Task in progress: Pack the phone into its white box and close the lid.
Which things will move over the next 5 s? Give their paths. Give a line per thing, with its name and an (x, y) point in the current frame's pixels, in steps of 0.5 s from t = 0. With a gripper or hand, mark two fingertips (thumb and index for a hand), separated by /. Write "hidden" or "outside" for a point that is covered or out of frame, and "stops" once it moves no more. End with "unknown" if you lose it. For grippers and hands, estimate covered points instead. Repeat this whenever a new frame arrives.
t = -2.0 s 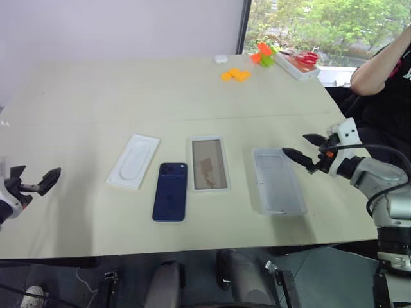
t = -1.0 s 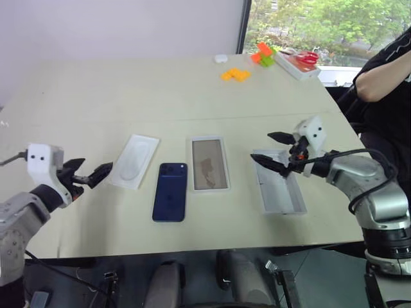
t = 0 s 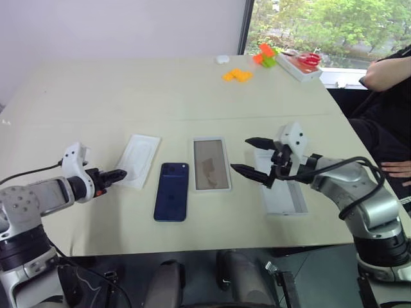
white insert tray: (136, 161) (137, 148) (158, 131) (199, 144) (207, 161) (211, 170) (210, 171) (214, 171) (216, 169) (214, 163) (214, 161)
left gripper: (127, 173)/(124, 171) (122, 164)/(120, 164) (144, 151)/(142, 151) (186, 161)/(184, 161) (194, 175)/(192, 179) (197, 173)/(194, 181) (186, 171)/(181, 169) (171, 200)/(159, 183) (164, 218)/(150, 192) (171, 216)/(156, 189) (175, 211)/(158, 186)
right gripper: (230, 165)/(245, 141) (230, 165)/(244, 140) (230, 165)/(243, 138) (228, 166)/(241, 139) (226, 167)/(239, 141) (225, 167)/(239, 140) (222, 164)/(234, 142) (215, 159)/(220, 150) (210, 151)/(211, 149) (208, 139)/(209, 137) (209, 144)/(210, 142)
human hand on the right: (401, 158)/(381, 164) (391, 152)/(372, 155) (405, 164)/(387, 170) (410, 176)/(403, 183) outside (403, 164)/(383, 170) (397, 159)/(376, 165) outside outside outside (403, 163)/(384, 169)

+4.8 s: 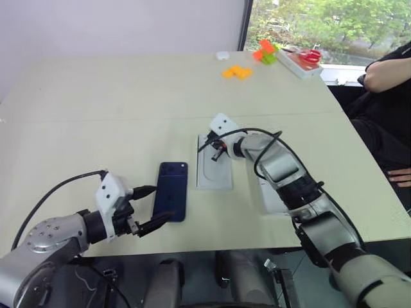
white insert tray: (214, 161) (213, 160) (210, 160) (207, 160) (207, 160) (208, 160) (209, 158) stops
white box base with brown interior: (214, 162) (213, 162) (210, 162) (207, 162) (207, 162) (208, 162) (209, 160) (209, 157) stops
left gripper: (174, 214)/(158, 187) (175, 208)/(158, 183) (177, 206)/(158, 182) (169, 198)/(150, 177) (152, 199)/(139, 189) (147, 202)/(142, 203) (159, 195)/(154, 199) (168, 192)/(160, 198) (179, 191)/(168, 198) (167, 200)/(162, 202) (163, 196)/(159, 199)
right gripper: (207, 137)/(209, 135) (210, 155)/(211, 153) (203, 166)/(204, 164) (204, 161)/(206, 159) (205, 175)/(205, 172) (196, 195)/(197, 192) (188, 193)/(189, 191) (184, 188)/(185, 186) (182, 188)/(182, 186) (182, 188)/(183, 186) (186, 187)/(186, 185)
human hand on the right: (407, 166)/(388, 173) (398, 158)/(377, 164) (403, 165)/(385, 171) outside outside (398, 158)/(378, 163) (389, 149)/(369, 152) (396, 158)/(376, 162) (407, 169)/(389, 176) (410, 181)/(403, 187) (407, 169)/(389, 176)

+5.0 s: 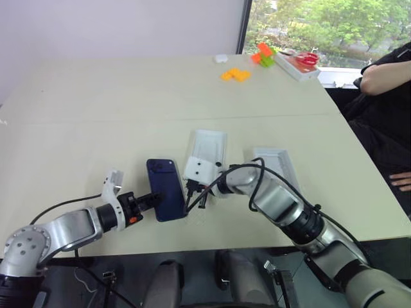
white insert tray: (207, 155) (207, 155) (211, 155) (213, 156) (213, 169) (214, 177) stops
dark blue phone: (166, 190) (160, 188) (159, 189) (158, 172) (166, 160) (181, 163) (197, 169) (204, 173) (207, 175) stops
white box base with brown interior: (207, 157) (207, 157) (211, 157) (213, 158) (213, 170) (214, 178) stops
left gripper: (163, 196)/(159, 199) (150, 182)/(148, 185) (149, 184)/(146, 187) (147, 169)/(145, 172) (155, 157)/(153, 160) (171, 160)/(169, 163) (188, 166)/(187, 169) (199, 167)/(196, 171) (200, 170)/(196, 175) (175, 166)/(172, 170) (172, 171)/(170, 173)
right gripper: (186, 187)/(186, 185) (201, 162)/(202, 160) (206, 160)/(207, 158) (208, 167)/(209, 165) (207, 185)/(208, 183) (224, 179)/(225, 177) (237, 169)/(238, 167) (237, 168)/(238, 166) (235, 168)/(236, 166) (233, 167)/(234, 165) (230, 168)/(232, 166)
human hand on the right: (407, 169)/(389, 176) (393, 155)/(372, 160) (396, 158)/(376, 163) (405, 171)/(394, 177) outside (410, 172)/(394, 179) (402, 164)/(383, 170) (399, 162)/(379, 168) (406, 172)/(391, 179) outside (410, 178)/(398, 184)

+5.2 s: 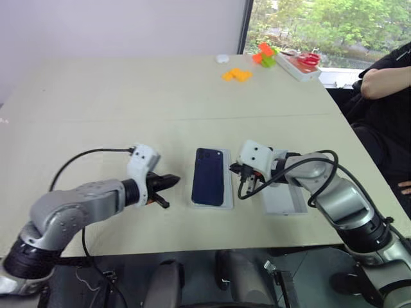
white insert tray: (213, 178) (214, 178) (215, 178) (215, 178) (213, 178) (213, 178) (213, 178) (218, 178) (229, 182) stops
dark blue phone: (208, 176) (210, 177) (213, 177) (214, 178) (213, 178) (213, 178) (213, 178) (218, 178) (228, 182) stops
white box base with brown interior: (214, 178) (214, 178) (214, 178) (214, 178) (214, 178) (214, 178) (214, 178) (218, 180) (229, 183) stops
left gripper: (180, 178)/(179, 179) (184, 182)/(182, 183) (159, 171)/(157, 171) (149, 168)/(147, 168) (169, 177)/(167, 177) (182, 180)/(181, 179) (194, 181)/(192, 181) (199, 184)/(197, 184) (211, 191)/(209, 190) (210, 186)/(208, 184) (211, 186)/(209, 185)
right gripper: (229, 168)/(230, 166) (230, 167)/(232, 166) (233, 166)/(234, 164) (236, 165)/(238, 163) (246, 168)/(253, 163) (250, 175)/(262, 167) (242, 175)/(245, 168) (229, 176)/(231, 174) (241, 173)/(243, 171) (248, 178)/(255, 169) (251, 181)/(261, 168)
human hand on the right: (410, 178)/(398, 184) (403, 166)/(383, 173) (401, 163)/(380, 170) (403, 168)/(386, 175) (410, 180)/(403, 186) outside (407, 163)/(389, 169) (392, 151)/(373, 155) (386, 148)/(366, 150) (394, 153)/(375, 156) (401, 158)/(383, 163)

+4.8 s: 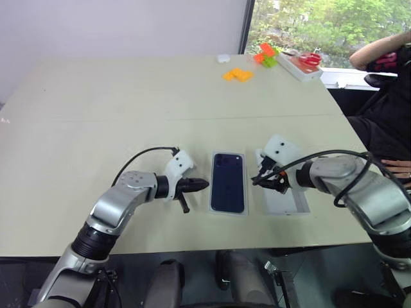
white box lid with phone picture: (282, 181) (281, 181) (284, 180) (256, 156) (209, 158) (194, 172) (216, 179) (223, 182) (231, 182) stops
black smartphone: hidden hidden hidden hidden hidden (317, 40) (335, 31) (356, 22) (375, 26) (393, 28) hidden
left gripper: (209, 184)/(207, 183) (213, 188)/(211, 187) (202, 193)/(200, 191) (187, 176)/(185, 176) (175, 166)/(173, 166) (183, 168)/(181, 168) (210, 176)/(208, 176) (184, 167)/(182, 167) (195, 187)/(193, 186) (209, 186)/(207, 185) (215, 186)/(213, 185)
right gripper: (251, 179)/(260, 167) (250, 183)/(263, 168) (258, 181)/(260, 179) (242, 157)/(244, 156) (203, 151)/(205, 150) (195, 148)/(200, 154) (233, 137)/(237, 144) (252, 155)/(259, 151) (251, 167)/(254, 166) (249, 176)/(250, 174) (249, 178)/(250, 176)
human hand on the left: outside outside outside outside outside (321, 35)/(315, 42) (339, 25)/(331, 34) (362, 20)/(348, 27) (380, 32)/(365, 31) (392, 46)/(379, 28) outside
human hand on the right: (400, 157)/(381, 161) (403, 160)/(385, 165) (405, 162)/(386, 167) outside (402, 160)/(382, 166) (402, 159)/(382, 165) (401, 158)/(380, 164) outside (407, 167)/(390, 173) (410, 169)/(395, 175) outside

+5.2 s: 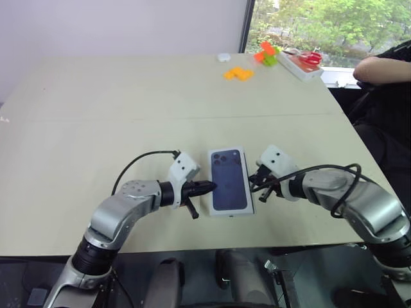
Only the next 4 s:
left gripper: (217, 185)/(215, 185) (202, 182)/(200, 181) (214, 184)/(212, 184) (217, 184)/(215, 183) (217, 179)/(215, 178) (218, 170)/(216, 170) (218, 162)/(216, 161) (147, 158)/(145, 158) (109, 162)/(106, 162)
right gripper: (249, 179)/(250, 177) (250, 178)/(251, 176) (253, 175)/(254, 173) (255, 177)/(256, 175) (254, 181)/(255, 180) (252, 188)/(254, 186) (250, 194)/(252, 192) (272, 164)/(274, 162) (281, 148)/(283, 147)

